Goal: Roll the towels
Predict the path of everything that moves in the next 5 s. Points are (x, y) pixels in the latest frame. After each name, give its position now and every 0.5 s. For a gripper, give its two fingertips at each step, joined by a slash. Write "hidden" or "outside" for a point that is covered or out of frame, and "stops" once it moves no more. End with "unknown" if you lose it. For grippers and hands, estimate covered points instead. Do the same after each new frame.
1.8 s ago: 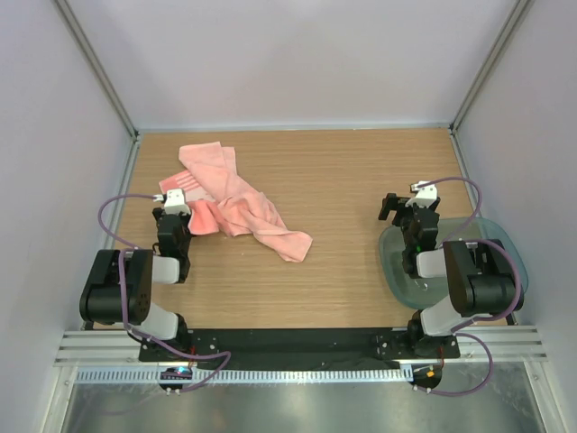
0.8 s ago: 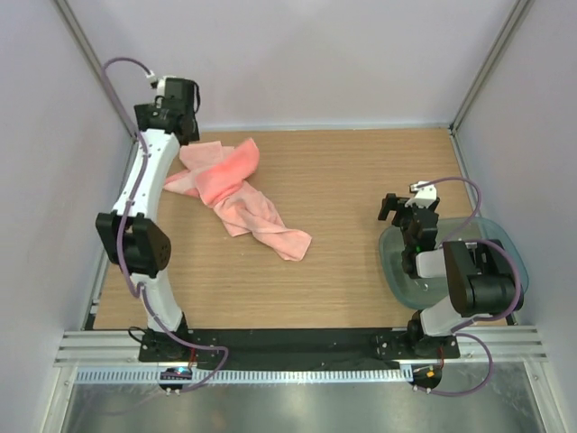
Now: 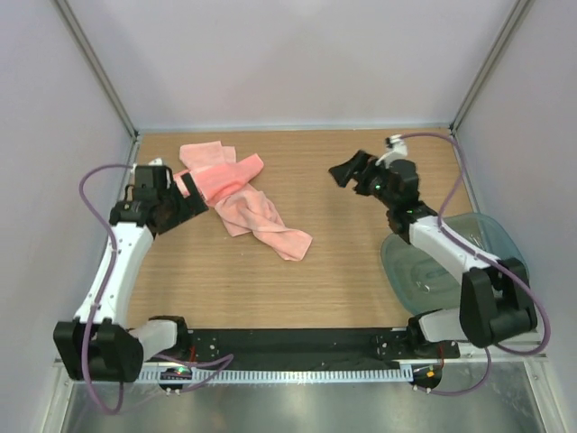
coral bunny-print towel: (216, 180) (216, 180) (217, 180) (220, 182) (221, 182) (222, 183) (205, 181) (196, 189) (225, 230) (233, 241) (233, 241)
plain light pink towel: (243, 202) (243, 202) (245, 203) (250, 204) (251, 204) (252, 205) (264, 192) (287, 174) (297, 169) stops
robot's left gripper: (178, 222)/(206, 207) (171, 239)/(198, 224) (170, 239)/(197, 224) (183, 232)/(209, 220) (194, 209)/(222, 198) (208, 199)/(223, 193) (203, 174)/(203, 174) (186, 163)/(187, 163) (198, 183)/(217, 174) (201, 224)/(220, 214) (203, 231)/(219, 222)
robot's right gripper: (329, 170)/(351, 175) (251, 213)/(276, 206) (262, 220)/(271, 217) (269, 199)/(287, 192) (275, 220)/(293, 212) (282, 222)/(285, 221) (307, 182)/(308, 182) (374, 124)/(380, 128) (342, 144)/(368, 155) (295, 219)/(322, 219) (293, 227)/(318, 227)

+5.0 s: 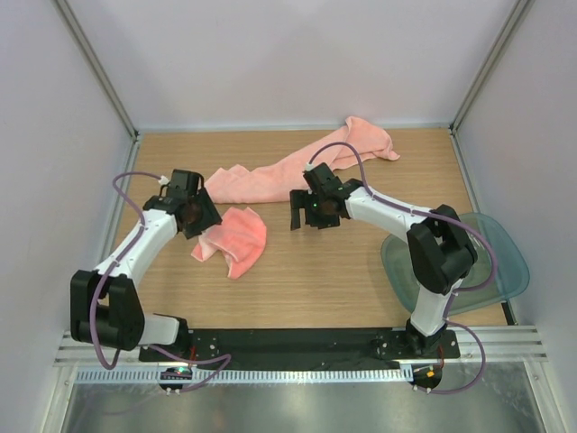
coral bunny-print towel: (233, 241) (233, 241) (233, 241) (233, 241) (230, 238) (223, 227) (216, 217) (208, 219) (204, 235) (204, 241) (204, 242)
robot's left gripper: (203, 231)/(219, 222) (204, 237)/(218, 229) (212, 231)/(214, 230) (212, 235)/(216, 233) (211, 237)/(214, 235) (212, 229)/(212, 229) (192, 167)/(193, 167) (176, 159)/(176, 159) (157, 215)/(158, 215) (157, 223)/(157, 223) (156, 224)/(156, 224)
robot's right gripper: (293, 228)/(318, 227) (293, 228)/(318, 228) (294, 229)/(318, 228) (295, 231)/(319, 229) (295, 231)/(319, 229) (294, 233)/(317, 231) (254, 264)/(276, 251) (233, 224)/(259, 215) (243, 234)/(264, 229) (241, 228)/(258, 225) (242, 226)/(252, 224)

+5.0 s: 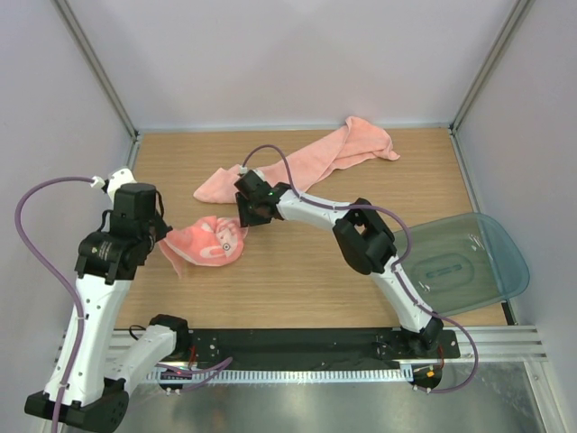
coral bunny-print towel: (204, 242) (204, 243) (206, 243) (213, 242) (215, 245) (214, 246) (214, 246) (227, 236) (244, 228) (260, 206) (272, 198)
robot's left gripper: (156, 224)/(156, 224) (156, 225)/(156, 225) (157, 225)/(157, 225) (168, 220)/(168, 220) (170, 237)/(170, 237) (170, 236)/(170, 236) (169, 235)/(169, 235) (169, 234)/(169, 234) (175, 210)/(175, 210) (197, 165)/(197, 165) (193, 221)/(199, 219)
robot's right gripper: (242, 226)/(253, 224) (243, 223)/(243, 223) (260, 220)/(260, 220) (286, 206)/(289, 206) (254, 216)/(271, 214) (250, 221)/(266, 217) (254, 222)/(257, 221) (282, 220)/(284, 220) (333, 203)/(335, 202) (341, 169)/(344, 169) (364, 236)/(373, 238)

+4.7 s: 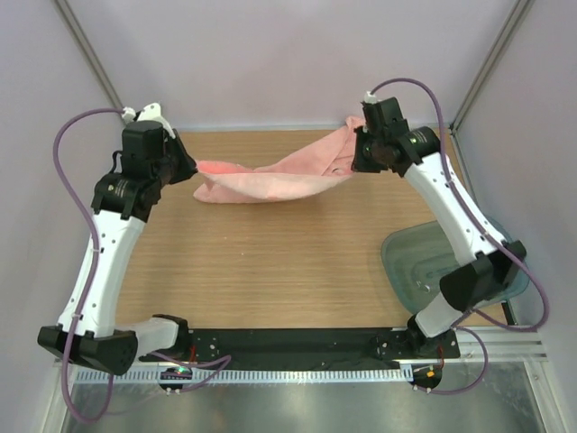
coral bunny-print towel: (267, 184) (276, 207) (285, 230) (291, 244) (291, 244) (291, 244) (282, 246) (277, 248) stops
robot's left gripper: (194, 162)/(194, 162) (184, 254)/(207, 244) (191, 263)/(212, 250) (200, 274)/(217, 261) (207, 275)/(217, 268) (213, 269)/(213, 269) (197, 263)/(197, 263) (191, 267)/(191, 267) (191, 267)/(191, 267) (192, 266)/(192, 266) (193, 262)/(193, 262)
robot's right gripper: (354, 168)/(356, 168) (353, 262)/(383, 271) (356, 244)/(388, 252) (345, 235)/(378, 237) (339, 236)/(372, 236) (337, 235)/(368, 234) (336, 255)/(364, 256) (344, 278)/(365, 281) (345, 280)/(357, 282) (350, 282)/(351, 282) (355, 279)/(355, 279)

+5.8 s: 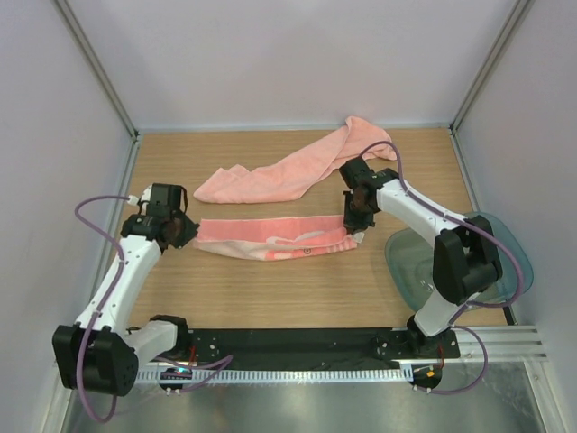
coral bunny-print towel: (276, 237) (275, 235) (275, 233) (275, 231) (275, 231) (275, 231) (275, 231) (273, 231) (265, 231) (256, 231) (253, 231)
robot's left gripper: (193, 234)/(193, 234) (195, 229)/(195, 229) (196, 225)/(196, 225) (197, 225)/(201, 222) (180, 221)/(192, 210) (212, 240)/(215, 238) (210, 253)/(213, 251) (209, 250)/(211, 249) (201, 250)/(202, 249) (185, 248)/(186, 248) (180, 248)/(180, 248)
robot's right gripper: (351, 232)/(351, 232) (350, 223)/(350, 223) (346, 214)/(346, 214) (337, 212)/(365, 217) (340, 192)/(369, 196) (276, 242)/(276, 242) (259, 249)/(259, 249) (248, 254)/(248, 254) (265, 250)/(265, 250) (283, 256)/(283, 256) (290, 252)/(290, 252)

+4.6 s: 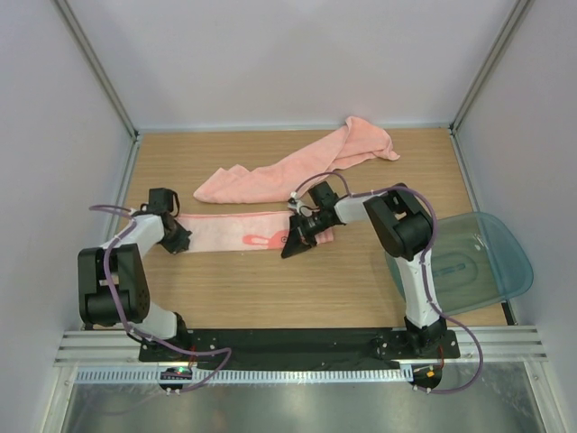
coral bunny-print towel: (254, 231) (253, 231) (251, 231) (250, 231) (249, 231) (249, 231) (249, 231) (249, 231) (258, 231) (280, 232) (281, 232)
robot's left gripper: (185, 248)/(185, 248) (179, 248)/(180, 248) (179, 248)/(179, 248) (179, 248)/(181, 246) (167, 231)/(182, 217) (162, 230)/(177, 219) (159, 232)/(175, 222) (160, 232)/(175, 222) (163, 235)/(178, 225) (164, 242)/(182, 230) (166, 242)/(184, 231)
robot's right gripper: (284, 256)/(284, 256) (290, 252)/(290, 252) (292, 248)/(292, 248) (297, 240)/(297, 241) (298, 214)/(309, 217) (323, 233)/(337, 237) (327, 238)/(337, 241) (323, 238)/(332, 241) (329, 239)/(329, 239) (369, 230)/(369, 230) (325, 206)/(325, 206)

